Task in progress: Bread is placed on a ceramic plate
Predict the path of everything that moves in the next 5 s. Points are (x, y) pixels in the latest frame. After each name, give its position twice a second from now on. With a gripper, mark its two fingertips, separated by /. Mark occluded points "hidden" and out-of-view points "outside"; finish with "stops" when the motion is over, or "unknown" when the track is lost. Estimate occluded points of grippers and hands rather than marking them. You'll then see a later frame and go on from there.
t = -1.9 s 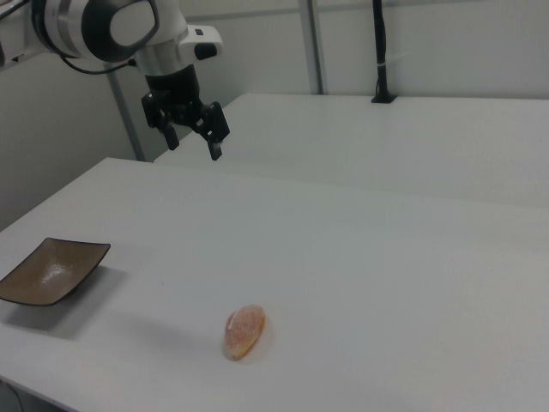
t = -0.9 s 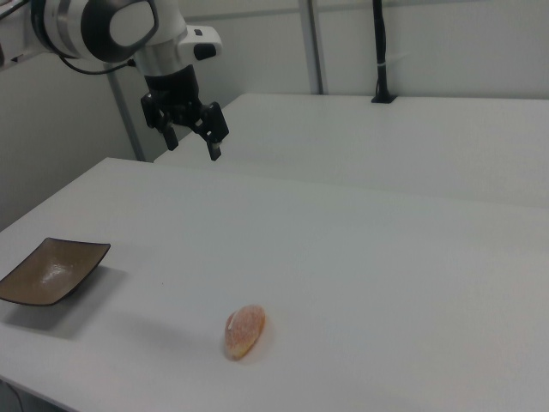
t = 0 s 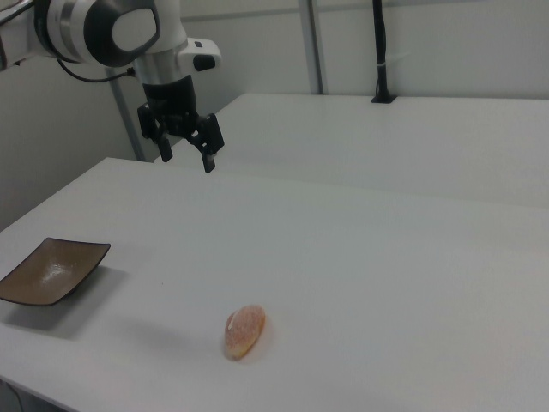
oval bread roll: (244, 331) (244, 331) (244, 331) (244, 331) (244, 331) (245, 331) (245, 331) (245, 331) (229, 291) (206, 236) (155, 213)
gripper: (210, 170)/(171, 161) (208, 199)/(162, 194) (216, 254)/(169, 245) (228, 306)/(183, 296) (244, 328)/(201, 320) (256, 330)/(216, 322) (267, 333)/(230, 324) (262, 334)/(237, 328) (247, 306)/(233, 302) (220, 237)/(205, 235) (185, 211)/(170, 209)

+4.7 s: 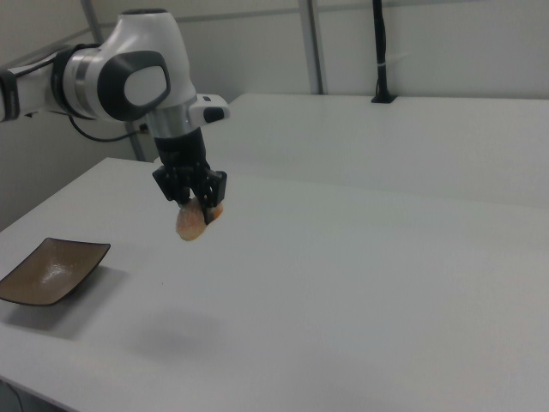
oval bread roll: (198, 217) (133, 211) (69, 204) (42, 229) (40, 251) (45, 265) (48, 274) stops
gripper: (210, 222)/(195, 220) (158, 206)/(144, 204) (77, 203)/(64, 201) (45, 229)/(33, 226) (52, 263)/(41, 261) (56, 274)/(44, 272) (60, 276)/(38, 272) (63, 276)/(34, 271) (61, 247)/(33, 242) (73, 195)/(48, 189) (104, 173)/(84, 161)

